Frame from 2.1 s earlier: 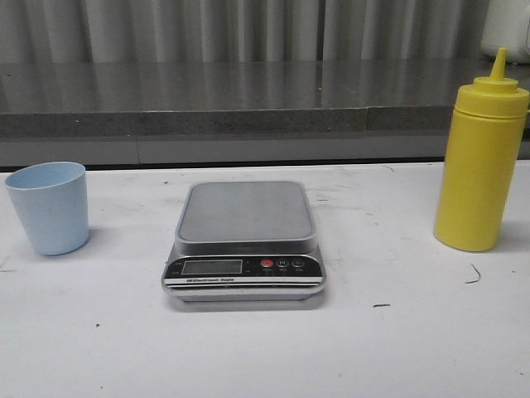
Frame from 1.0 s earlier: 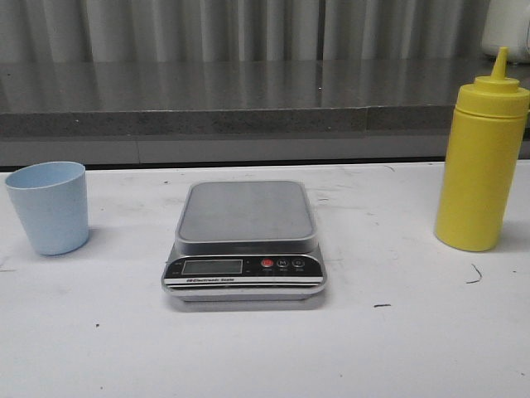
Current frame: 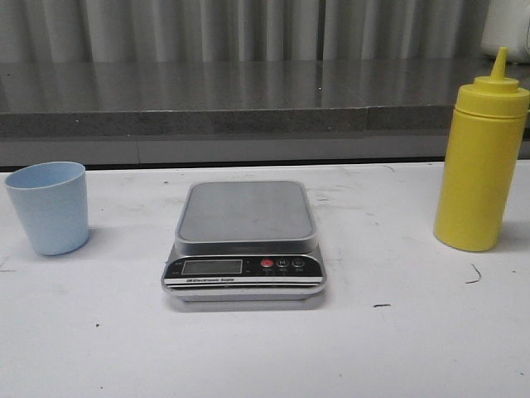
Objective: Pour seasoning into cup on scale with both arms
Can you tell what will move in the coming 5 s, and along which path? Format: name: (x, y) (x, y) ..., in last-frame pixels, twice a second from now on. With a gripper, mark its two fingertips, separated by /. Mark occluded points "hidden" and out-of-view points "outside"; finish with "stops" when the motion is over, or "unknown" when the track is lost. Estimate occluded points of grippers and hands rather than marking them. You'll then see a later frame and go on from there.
light blue cup: (51, 208) (51, 208) (51, 208) (51, 208) (51, 208) (52, 207) (54, 201) (97, 133) (192, 117) (240, 149) (244, 155)
robot's left gripper: outside outside outside outside (1, 194)/(46, 196) (24, 200)/(41, 200) (33, 196)/(35, 196) (76, 105)/(78, 106) (184, 110)/(186, 110) (222, 139)/(224, 139) (224, 150)/(226, 151)

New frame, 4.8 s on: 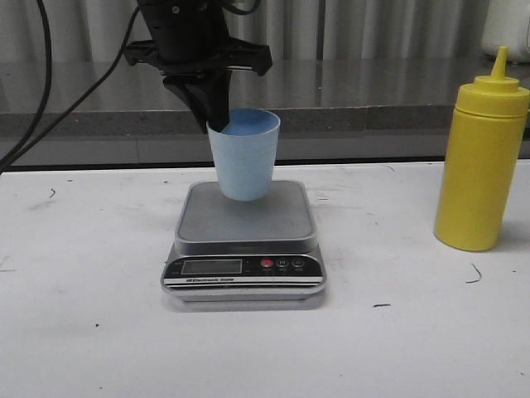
robot's left gripper: (223, 141)/(225, 142) (225, 153)/(227, 153) (213, 142)/(243, 146) (170, 60)/(206, 62) (13, 35)/(54, 38) outside outside stops

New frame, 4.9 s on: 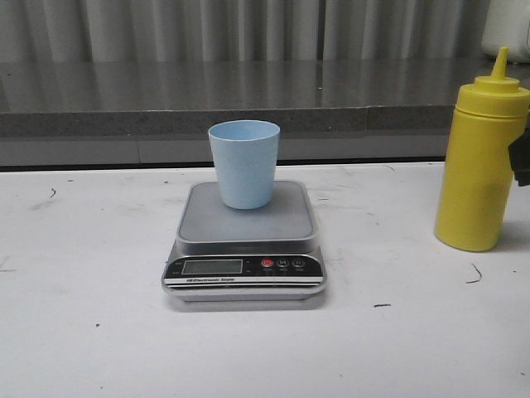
yellow squeeze bottle: (480, 162) (480, 162) (480, 162) (480, 162) (481, 154) (474, 129) (418, 100) (369, 66) (361, 53) (358, 48) (352, 49)
robot's right gripper: outside outside (492, 182)/outside (457, 186)/(515, 184) (452, 198)/(497, 197) (442, 167)/(486, 156) (407, 160)/(441, 131) (363, 118)/(386, 83) (375, 125)/(381, 85) (379, 91)/(376, 48) (372, 94)/(357, 54)

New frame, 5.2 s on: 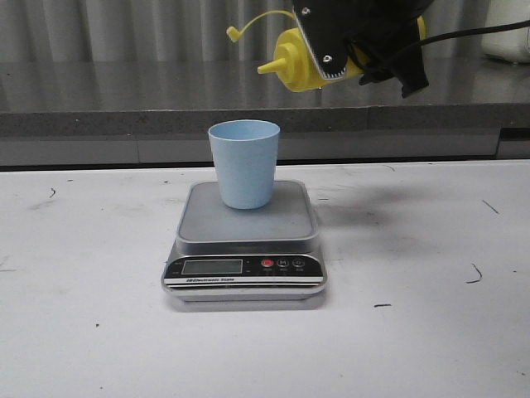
yellow squeeze bottle: (349, 50) (351, 49) (384, 41) (418, 33) (451, 54) (482, 98) (464, 123) (457, 136) (458, 138) (465, 147) (465, 148)
robot's right gripper: (374, 88)/(357, 49) (375, 85)/(356, 47) (367, 88)/(369, 46) (385, 78)/(422, 51) (467, 107)/(512, 96) (454, 147)/(493, 139) (433, 176)/(468, 167) (432, 173)/(469, 166) (433, 175)/(469, 168) (430, 177)/(474, 171) (453, 174)/(504, 173)

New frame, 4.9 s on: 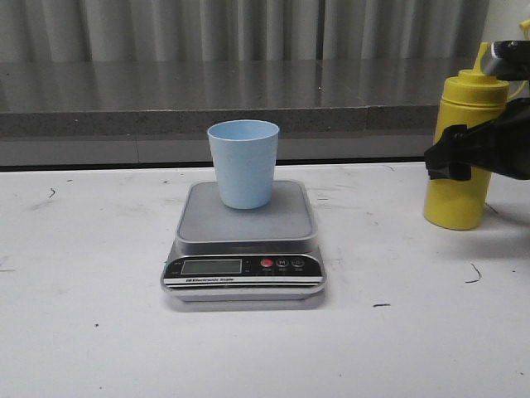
robot's right gripper: (449, 176)/(498, 173) (501, 183)/outside outside outside outside stops

